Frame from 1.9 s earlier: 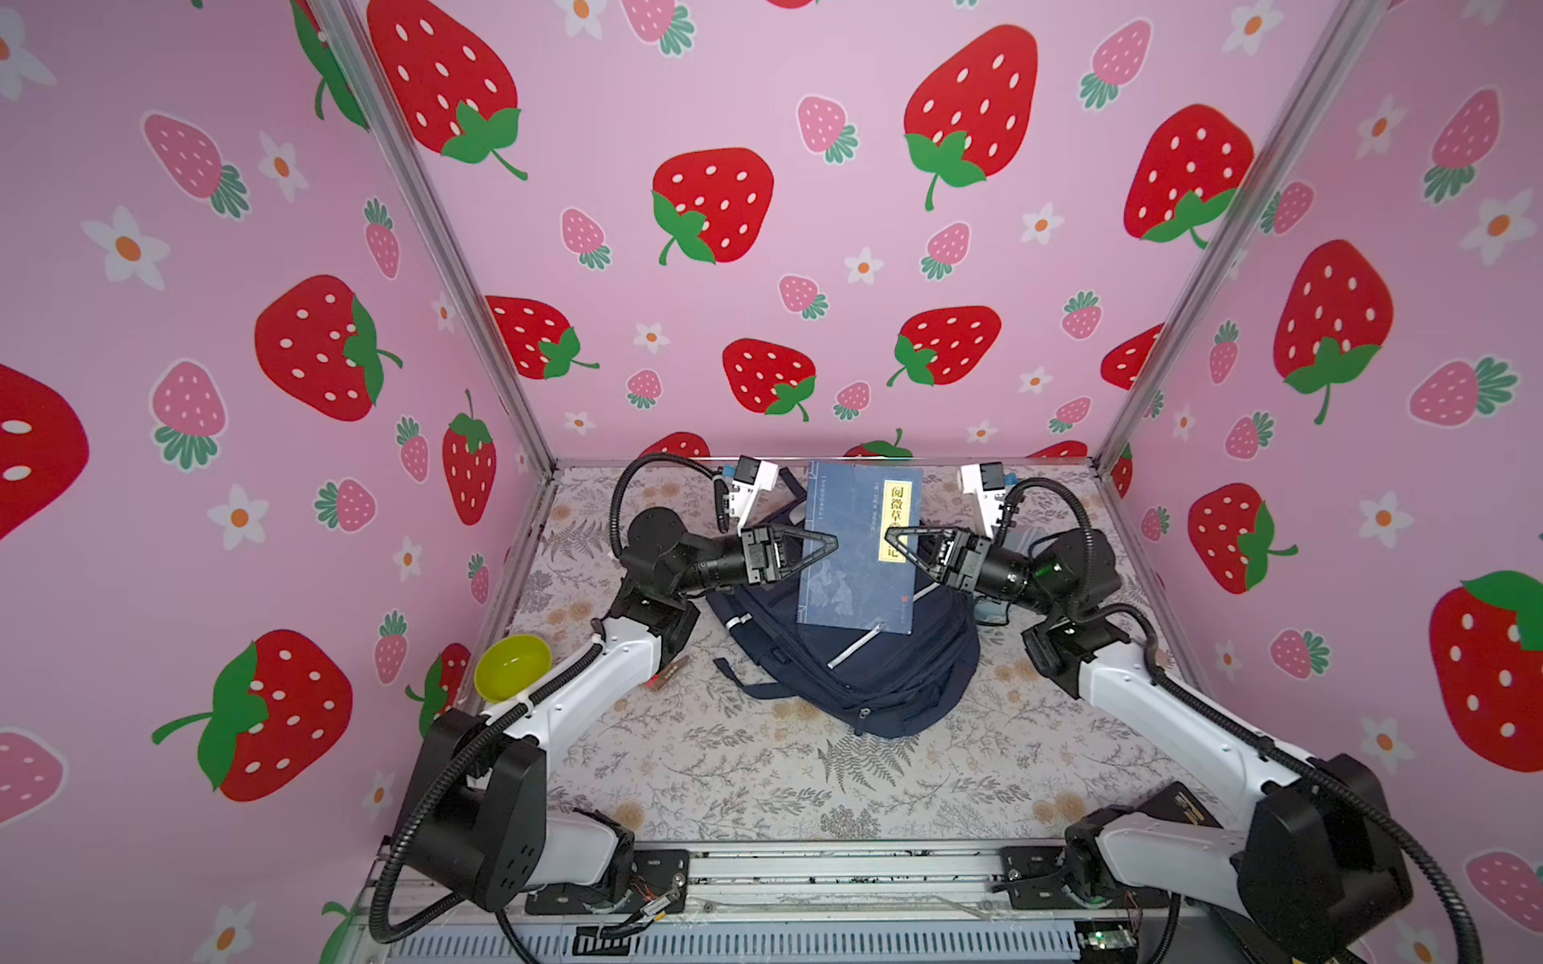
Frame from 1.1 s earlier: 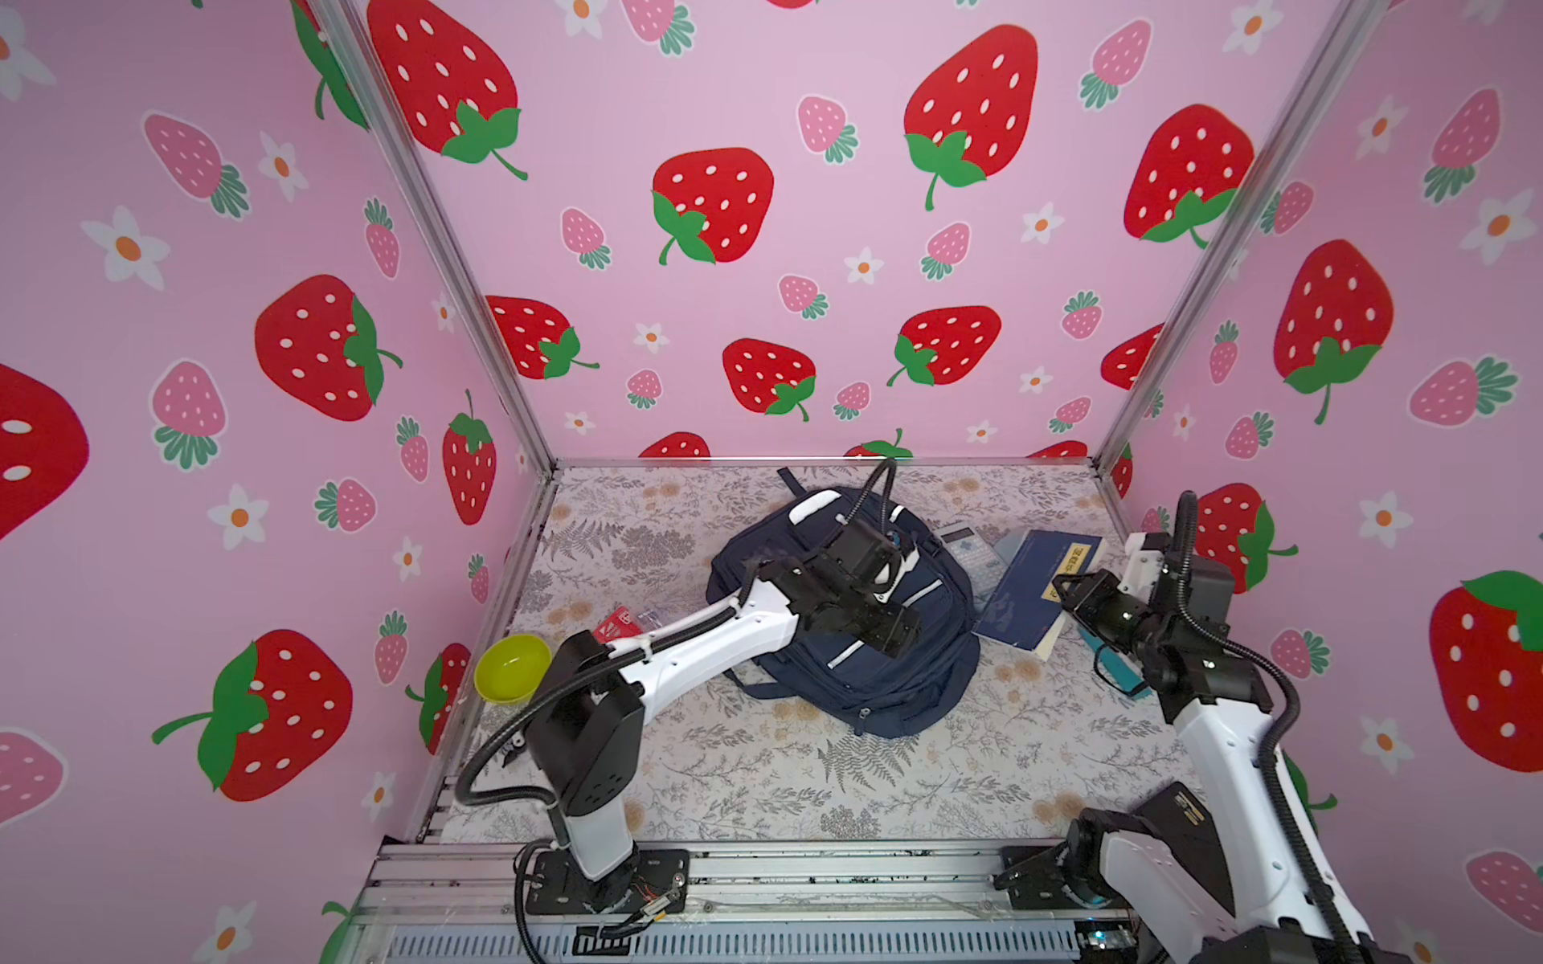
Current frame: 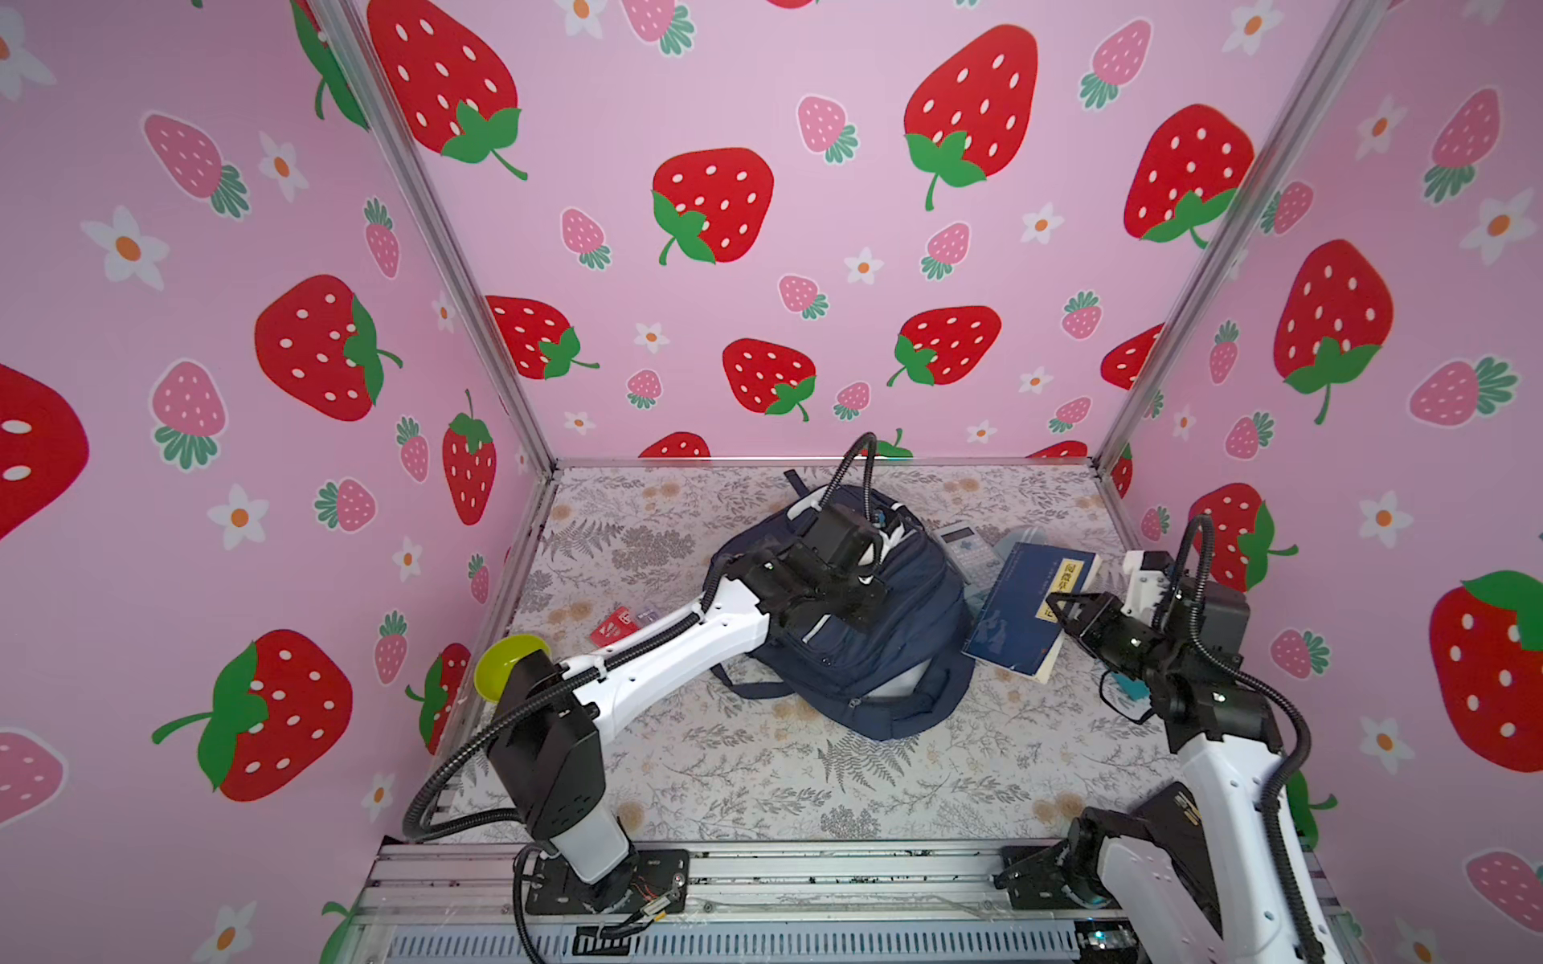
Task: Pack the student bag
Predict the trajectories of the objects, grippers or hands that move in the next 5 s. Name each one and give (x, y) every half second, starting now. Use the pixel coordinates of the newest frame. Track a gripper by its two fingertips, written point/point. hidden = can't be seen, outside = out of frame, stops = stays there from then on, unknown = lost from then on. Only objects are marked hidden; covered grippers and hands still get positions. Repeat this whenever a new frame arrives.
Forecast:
blue book with yellow label: (1029, 607) (962, 646) (924, 642) hidden hidden hidden hidden hidden hidden hidden hidden
left gripper: (875, 615)/(868, 619) (880, 581)/(878, 588) (884, 581)/(882, 588) (884, 581)/(881, 588) (882, 581)/(880, 588) (882, 583)/(880, 590) (880, 586)/(878, 593) (870, 588)/(868, 595) (846, 647)/(841, 657) (821, 705)/(814, 720) (822, 711)/(815, 725)
right gripper: (1046, 595)/(1046, 602) (984, 631)/(984, 639) (956, 635)/(956, 643) (943, 643)/(943, 651) (933, 650)/(933, 658) (923, 646)/(923, 656) (952, 648)/(952, 663) (981, 677)/(984, 692) (916, 702)/(916, 717) (850, 727)/(848, 741) (856, 730)/(853, 742)

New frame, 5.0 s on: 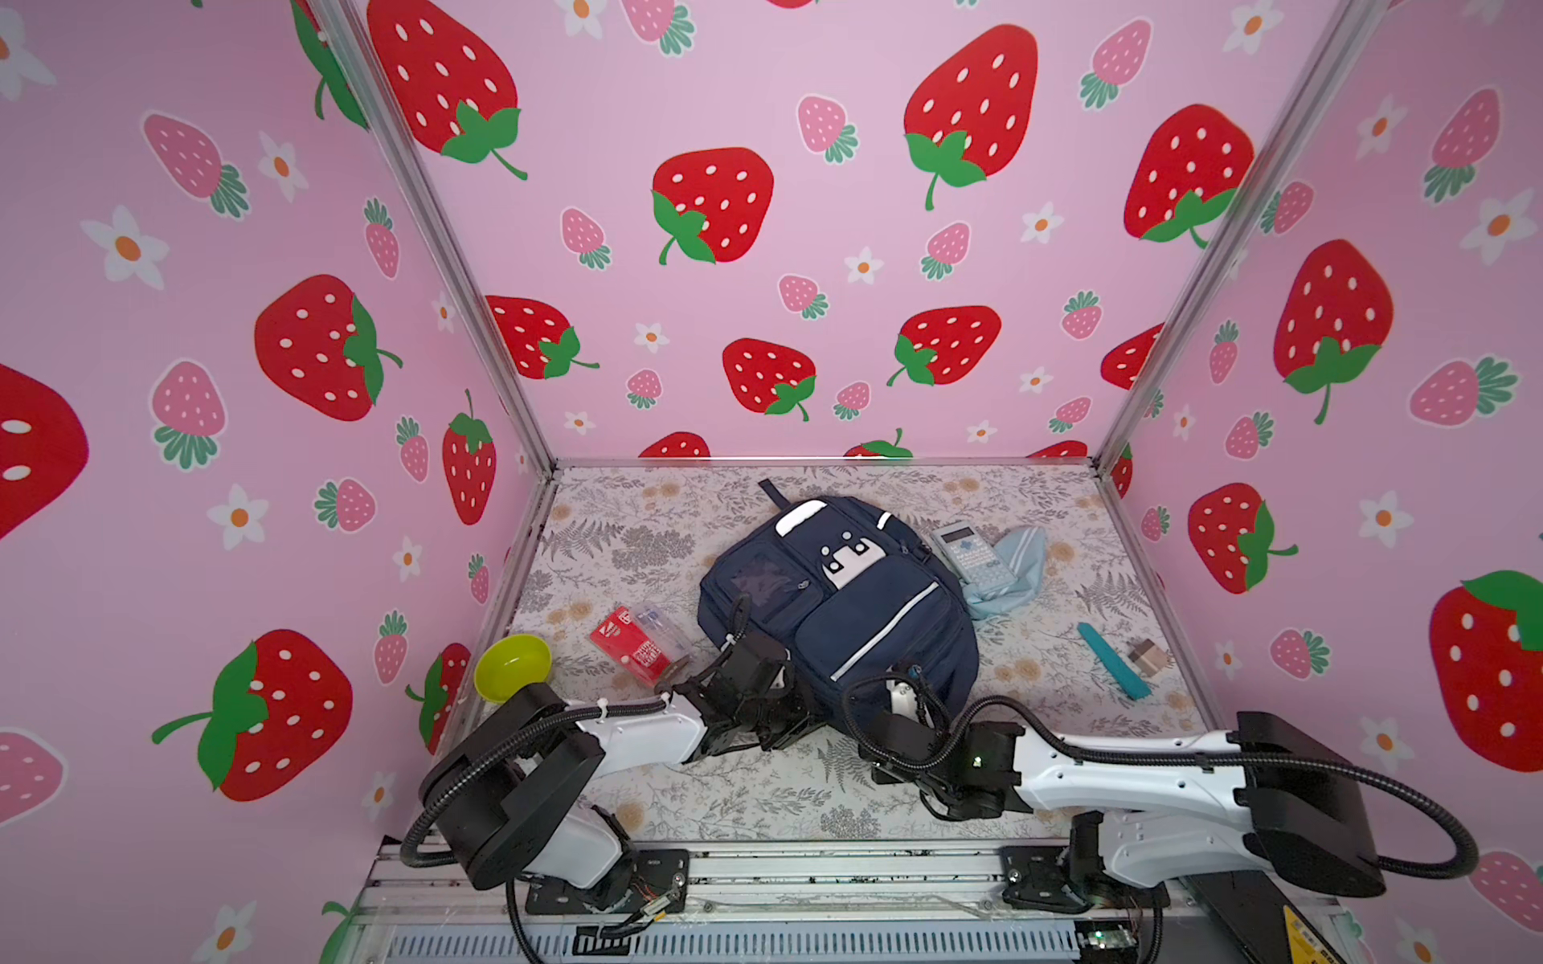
navy backpack: (841, 615) (844, 612) (844, 612) (840, 612) (822, 609) (808, 607) stops
left gripper: (822, 711)/(815, 725) (822, 696)/(817, 708) (820, 688)/(815, 700) (810, 674)/(805, 689) (759, 633)/(758, 652) (736, 613)/(731, 636) (772, 668)/(759, 694) (780, 681)/(768, 705) (779, 685)/(771, 702) (771, 686)/(766, 695) (769, 682)/(764, 689)
right gripper: (856, 730)/(853, 742) (830, 717)/(828, 730) (818, 712)/(815, 722) (820, 709)/(818, 719) (824, 711)/(823, 721) (821, 712)/(821, 722) (813, 715)/(813, 725) (810, 716)/(810, 725) (812, 716)/(812, 726) (831, 709)/(831, 718) (882, 669)/(882, 676)

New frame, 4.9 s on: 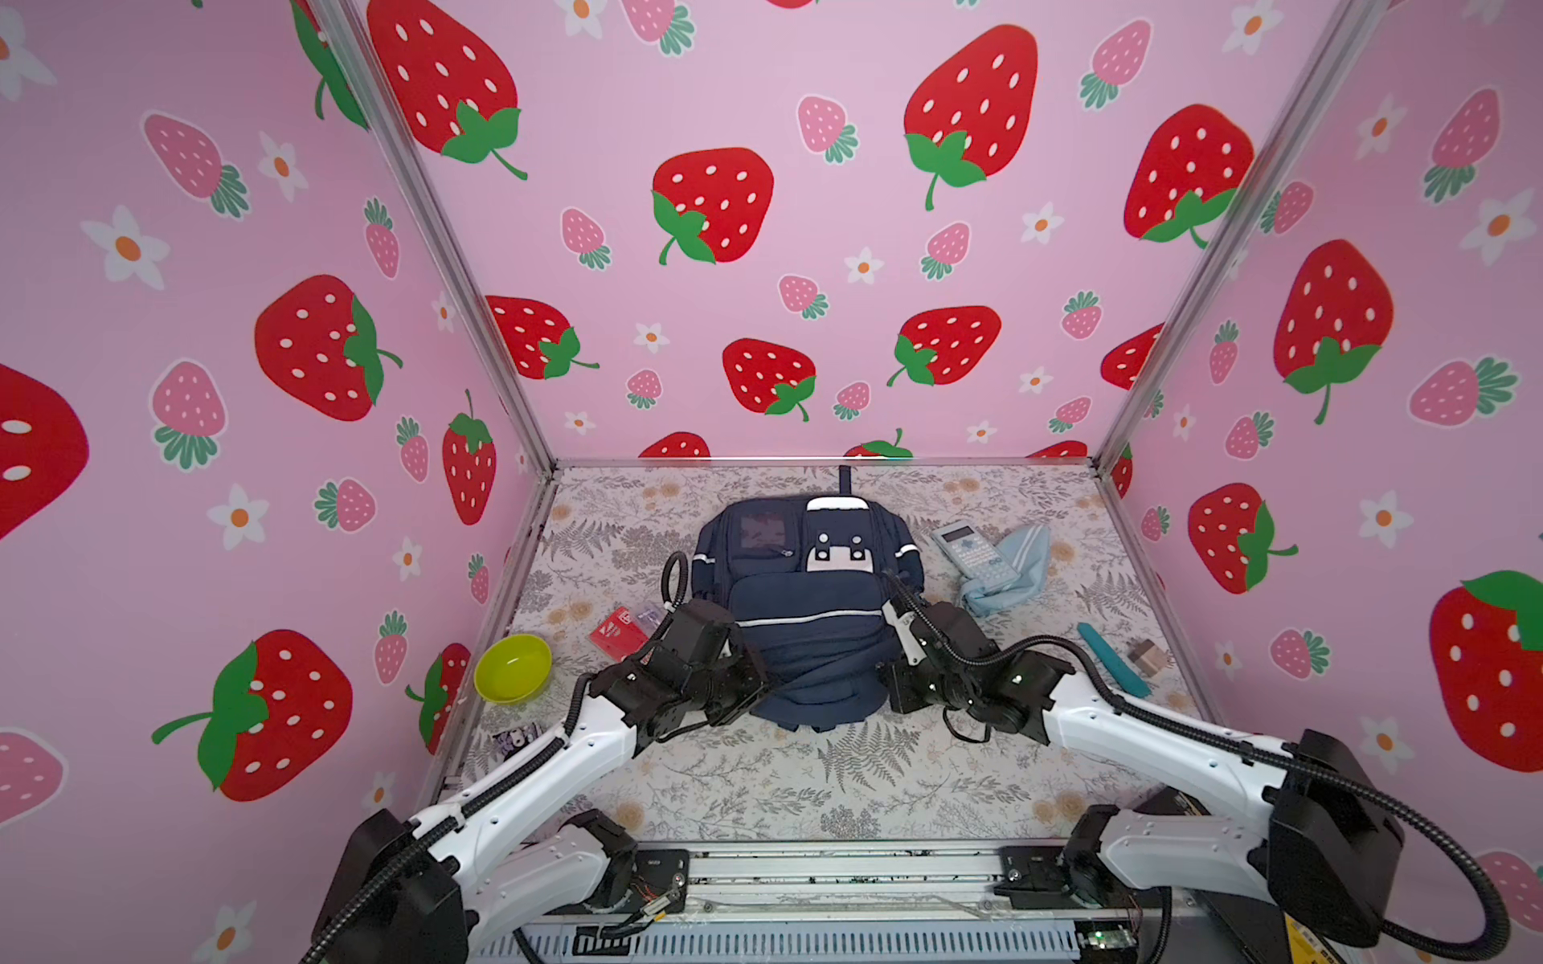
left gripper: (769, 682)/(764, 689) (767, 682)/(763, 689) (768, 685)/(763, 692) (788, 675)/(779, 699) (817, 636)/(801, 670) (849, 653)/(825, 680) stops
right gripper: (878, 672)/(878, 680) (900, 653)/(900, 661) (912, 643)/(912, 650) (931, 627)/(933, 641) (919, 627)/(921, 641) (914, 602)/(916, 622) (921, 593)/(923, 612) (914, 564)/(916, 583) (903, 560)/(908, 578) stops

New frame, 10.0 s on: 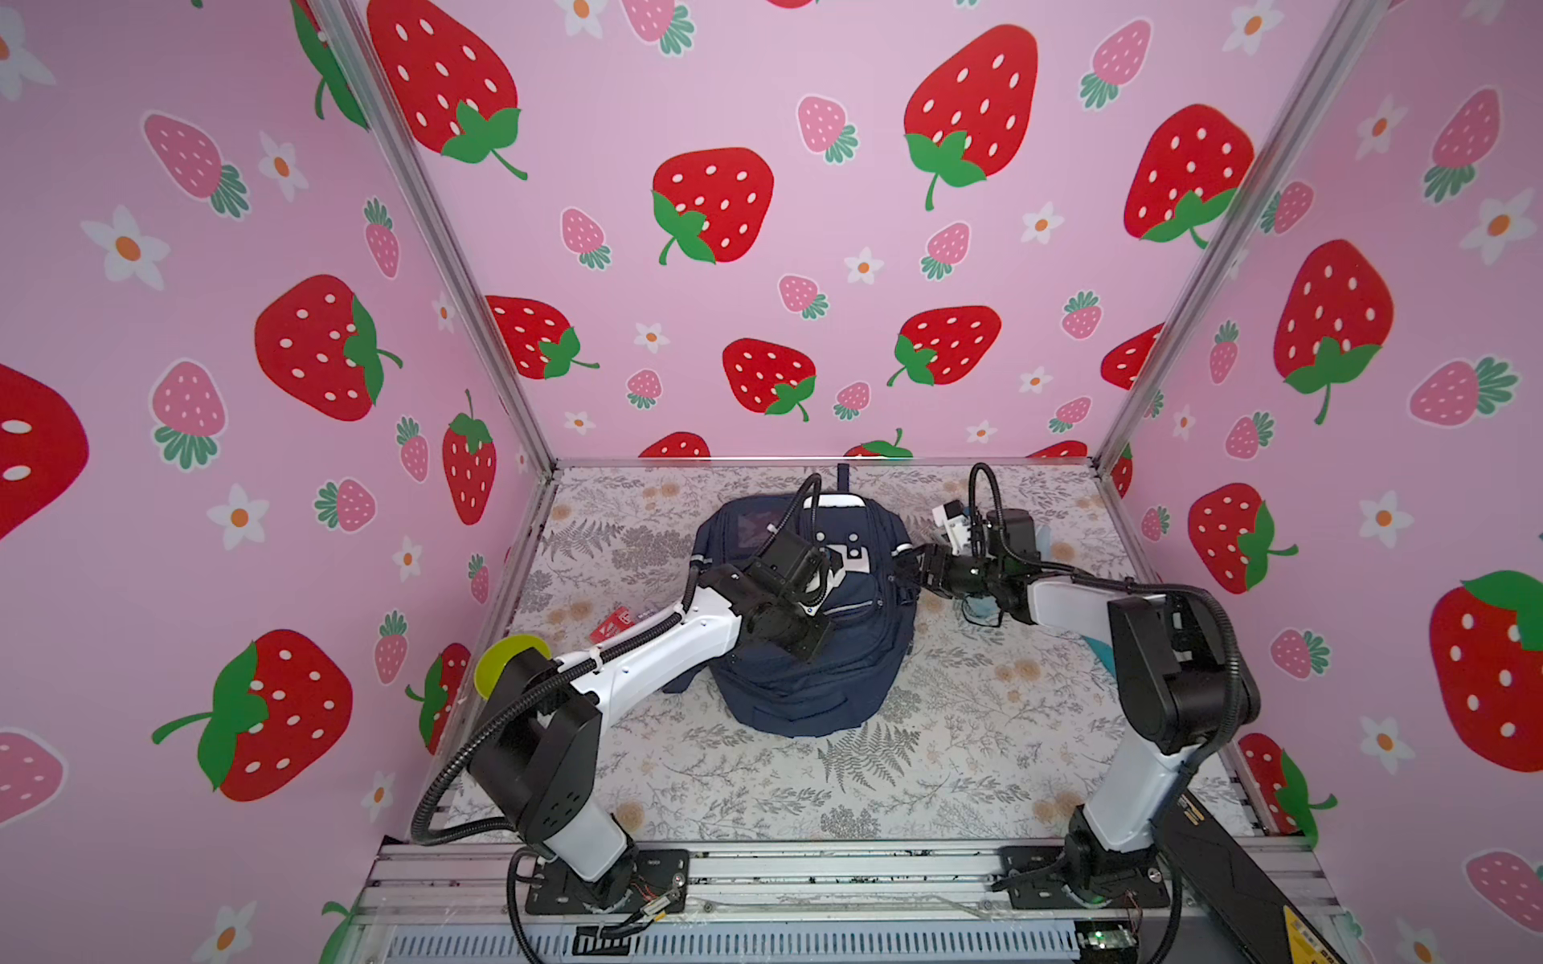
right gripper: (894, 559)/(897, 574) (890, 571)/(892, 586) (892, 581)/(894, 595) (892, 570)/(895, 586) (879, 578)/(886, 588) (873, 581)/(880, 588) (875, 583)/(881, 590) (877, 585)/(882, 592) (879, 590)/(884, 598) (882, 597)/(886, 604) (892, 607)/(895, 614)

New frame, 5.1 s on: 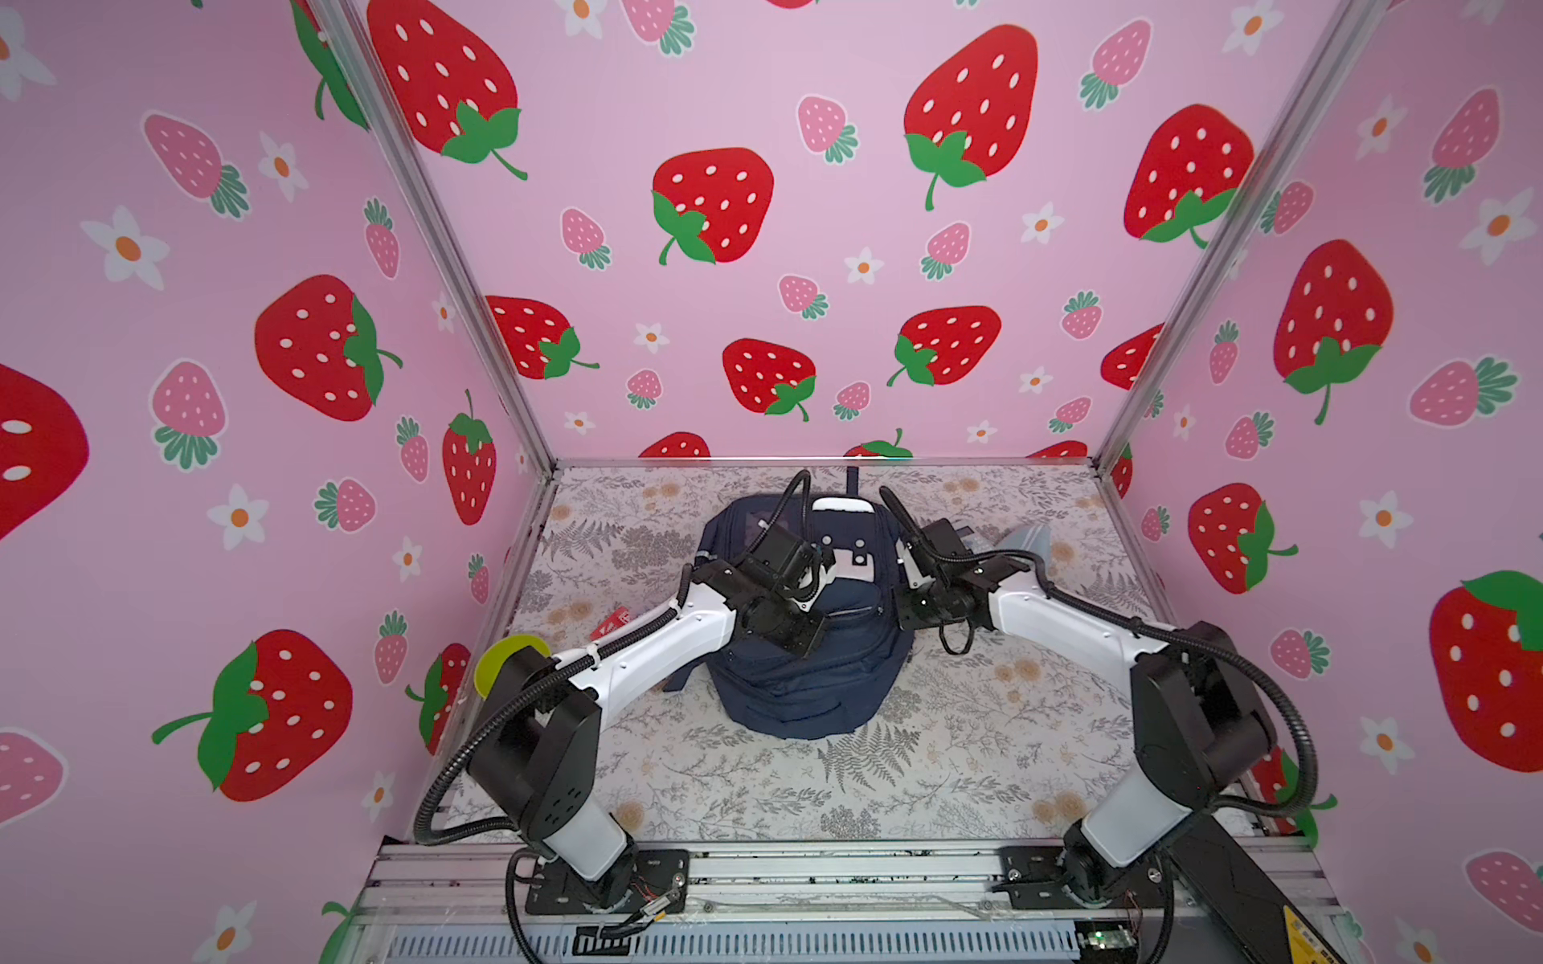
left gripper: (815, 639)/(805, 648) (818, 631)/(809, 640) (826, 619)/(817, 628) (834, 607)/(824, 616) (825, 611)/(816, 620) (808, 623)/(798, 632) (796, 631)/(786, 641) stops
right gripper: (894, 610)/(897, 617) (904, 631)/(906, 639) (903, 642)/(905, 649) (902, 652)/(904, 659) (902, 639)/(903, 647) (902, 614)/(902, 624) (898, 596)/(898, 608) (895, 597)/(895, 609) (906, 603)/(906, 616) (910, 628)/(909, 644) (907, 646)/(904, 663)

